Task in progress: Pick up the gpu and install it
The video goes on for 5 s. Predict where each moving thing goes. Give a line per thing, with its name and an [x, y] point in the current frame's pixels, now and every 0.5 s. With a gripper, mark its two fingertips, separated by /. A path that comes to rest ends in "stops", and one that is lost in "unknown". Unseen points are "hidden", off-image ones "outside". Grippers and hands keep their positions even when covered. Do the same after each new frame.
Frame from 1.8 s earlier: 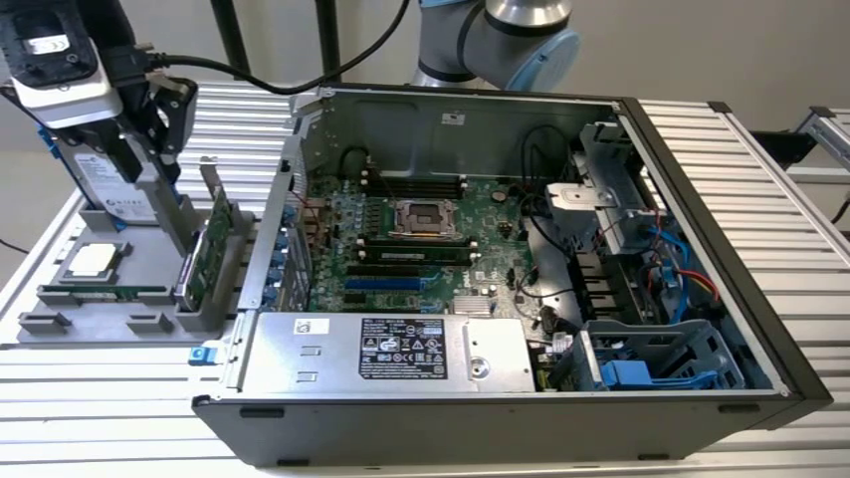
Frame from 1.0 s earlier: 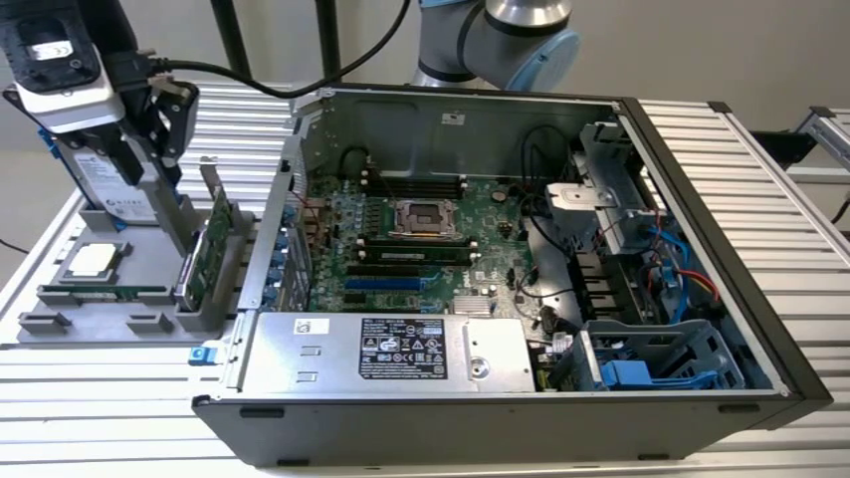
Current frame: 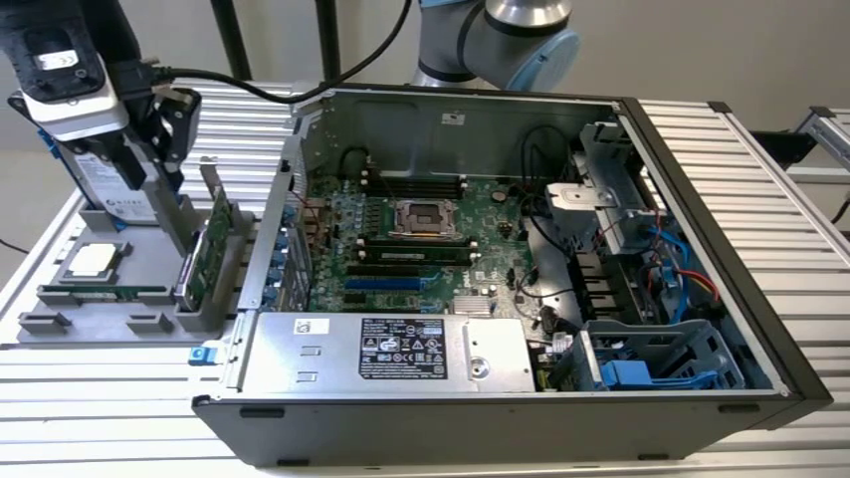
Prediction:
gripper: [198, 180]/[104, 175] [199, 182]/[105, 177] [200, 184]/[106, 179] [201, 186]/[108, 181] [201, 188]/[109, 183] [202, 190]/[110, 185] [203, 192]/[112, 187] [204, 194]/[113, 189] [205, 196]/[114, 191] stops

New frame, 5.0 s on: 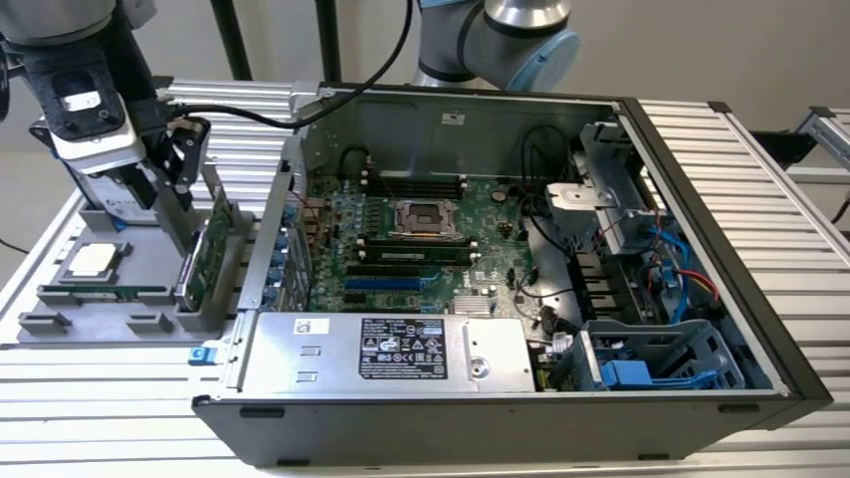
gripper: [206, 200]/[117, 195] [207, 202]/[118, 197] [208, 204]/[119, 200] [209, 207]/[121, 203] [211, 210]/[123, 206] [212, 213]/[125, 209] [213, 215]/[126, 211] [213, 217]/[128, 213] [214, 219]/[129, 215] stops

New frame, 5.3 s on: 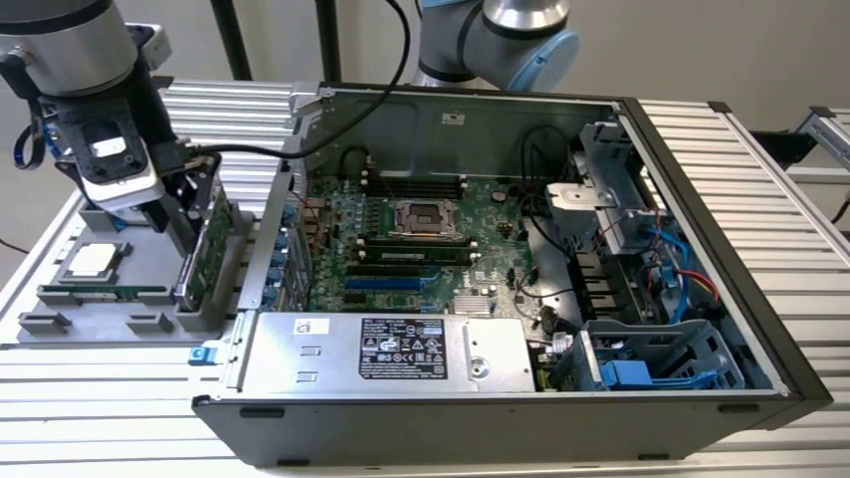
gripper: [216, 224]/[132, 220] [217, 226]/[134, 222] [218, 228]/[135, 224] [219, 230]/[136, 226] [220, 233]/[138, 229] [222, 235]/[140, 231] [223, 238]/[142, 234] [224, 240]/[143, 236] [225, 243]/[145, 239] stops

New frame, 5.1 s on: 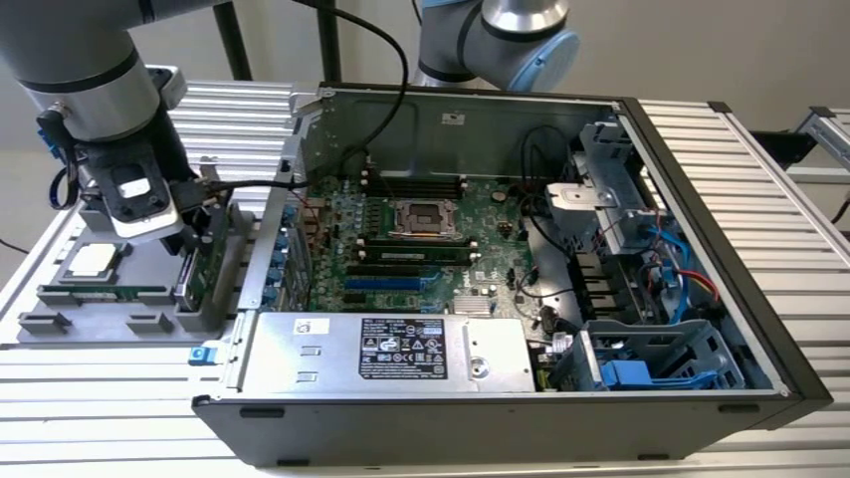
gripper: [228, 248]/[149, 244] [228, 250]/[150, 246] [229, 252]/[151, 248] [230, 254]/[152, 250] [231, 255]/[154, 252] [232, 256]/[154, 254] [232, 257]/[154, 255] [232, 257]/[155, 255] [232, 257]/[155, 255] [198, 263]/[198, 263] [198, 263]/[198, 263]

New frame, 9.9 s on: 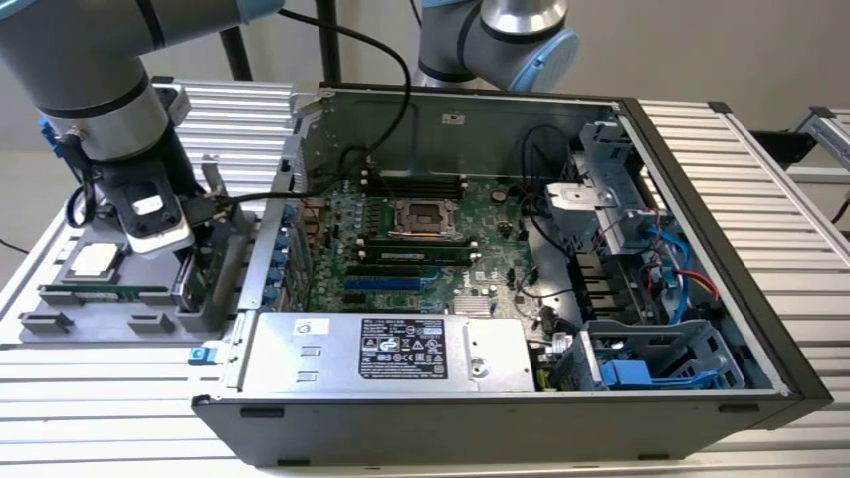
green graphics card: [206, 248] [205, 246] [204, 244] [203, 241] [202, 240] [201, 239] [201, 238] [200, 236] [197, 232] [195, 228] [194, 226]
gripper: [197, 262]/[197, 262] [196, 259]/[196, 259] [195, 257]/[195, 257] [194, 255]/[194, 255] [193, 254]/[193, 254] [193, 254]/[193, 254] [192, 253]/[192, 253] [191, 250]/[191, 250] [189, 246]/[189, 246] [187, 242]/[187, 242] [185, 239]/[185, 239]

